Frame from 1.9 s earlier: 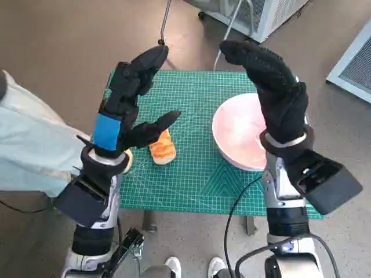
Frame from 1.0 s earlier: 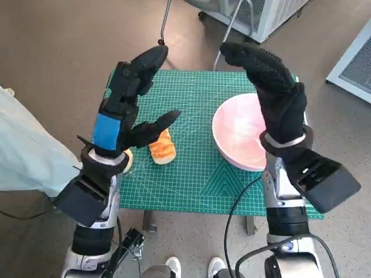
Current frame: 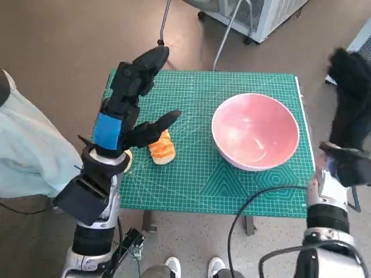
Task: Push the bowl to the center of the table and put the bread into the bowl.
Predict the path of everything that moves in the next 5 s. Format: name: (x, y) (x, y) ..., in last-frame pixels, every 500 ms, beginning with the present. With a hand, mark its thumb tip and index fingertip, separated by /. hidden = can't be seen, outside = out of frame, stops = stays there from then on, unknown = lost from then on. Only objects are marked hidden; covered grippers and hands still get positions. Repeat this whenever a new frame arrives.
pink bowl: (255, 132) (255, 132) (252, 132) (241, 133) (228, 132) (217, 129) stops
left robot hand: (180, 112)/(168, 49) (181, 112)/(169, 49) (179, 113)/(167, 50) (177, 116)/(165, 54) (174, 119)/(161, 58) (165, 122)/(151, 64) (141, 132)/(132, 76) (123, 144)/(137, 95) (131, 147)/(151, 107) (138, 149)/(165, 119) (144, 151)/(177, 128)
right robot hand: (369, 72)/(336, 52) (358, 95)/(326, 81) (341, 108)/(313, 98) (321, 107)/(295, 99) (308, 98)/(282, 91) (300, 89)/(274, 83) (303, 73)/(277, 66) (319, 44)/(274, 21) (317, 58)/(258, 31) (314, 73)/(242, 42) (312, 85)/(230, 51)

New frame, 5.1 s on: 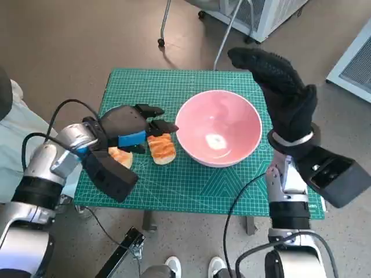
pink bowl: (217, 129) (220, 127) (209, 127) (214, 123) (215, 123) (235, 119) (257, 105) (247, 124) (247, 129) (249, 130) (236, 124)
left robot hand: (145, 151)/(178, 128) (149, 151)/(180, 133) (151, 155)/(178, 141) (154, 154)/(180, 141) (153, 153)/(176, 143) (149, 148)/(167, 141) (146, 127)/(158, 124) (146, 111)/(158, 108) (143, 120)/(160, 111) (140, 134)/(164, 119) (141, 147)/(169, 127)
right robot hand: (312, 86)/(230, 52) (312, 90)/(231, 56) (314, 92)/(234, 58) (314, 94)/(236, 59) (312, 93)/(234, 59) (310, 93)/(233, 60) (307, 92)/(230, 60) stops

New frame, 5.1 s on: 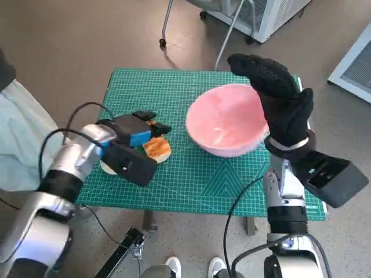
pink bowl: (228, 120) (228, 121) (245, 123) (242, 121) (227, 121) (211, 123) (209, 124) stops
long striped bread: (154, 141) (154, 141) (159, 142) (157, 130) (164, 104) (180, 97) (191, 105) (203, 114) (213, 119) (200, 132) (199, 134)
left robot hand: (143, 149)/(170, 129) (148, 153)/(176, 135) (154, 155)/(176, 142) (149, 142)/(174, 128) (154, 116)/(183, 98) (169, 110)/(201, 88) (183, 119)/(213, 97) (197, 129)/(225, 107) (188, 126)/(230, 89) (162, 120)/(192, 71) (131, 137)/(157, 89)
right robot hand: (308, 90)/(230, 58) (308, 92)/(230, 61) (308, 94)/(230, 61) (309, 94)/(231, 62) (309, 95)/(231, 62) (309, 95)/(231, 63) (310, 96)/(232, 63) (311, 96)/(232, 63) (314, 97)/(237, 62) (313, 98)/(237, 61) (311, 96)/(233, 62)
human hand: outside (80, 49)/(106, 39) (216, 83)/(228, 87) (231, 93)/(238, 84) (215, 93)/(227, 84) (174, 94)/(189, 86) (104, 93)/(118, 87) (34, 93)/(46, 87) outside outside outside

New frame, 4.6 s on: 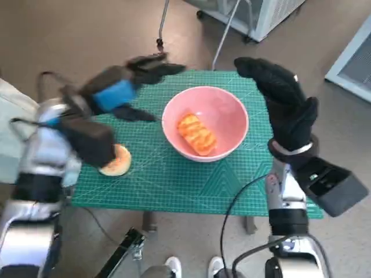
round bread bun: (117, 159) (117, 159) (117, 159) (117, 159) (116, 157) (114, 151) (135, 102) (162, 109) (188, 116) (214, 125) (218, 123)
left robot hand: (157, 119)/(185, 68) (124, 142)/(150, 94) (100, 162)/(124, 119) (106, 169)/(131, 133) (110, 167)/(134, 141) (109, 160)/(130, 141) (125, 118)/(151, 89) (150, 122)/(181, 92) (176, 126)/(210, 95) (201, 131)/(235, 95) (193, 101)/(200, 49)
right robot hand: (313, 98)/(237, 61) (310, 96)/(232, 62) (308, 93)/(228, 62) (308, 92)/(227, 62) (309, 96)/(228, 64) (313, 98)/(232, 65) (311, 96)/(230, 64) (313, 96)/(232, 64) (314, 96)/(233, 64) (316, 98)/(235, 64) (326, 93)/(246, 54)

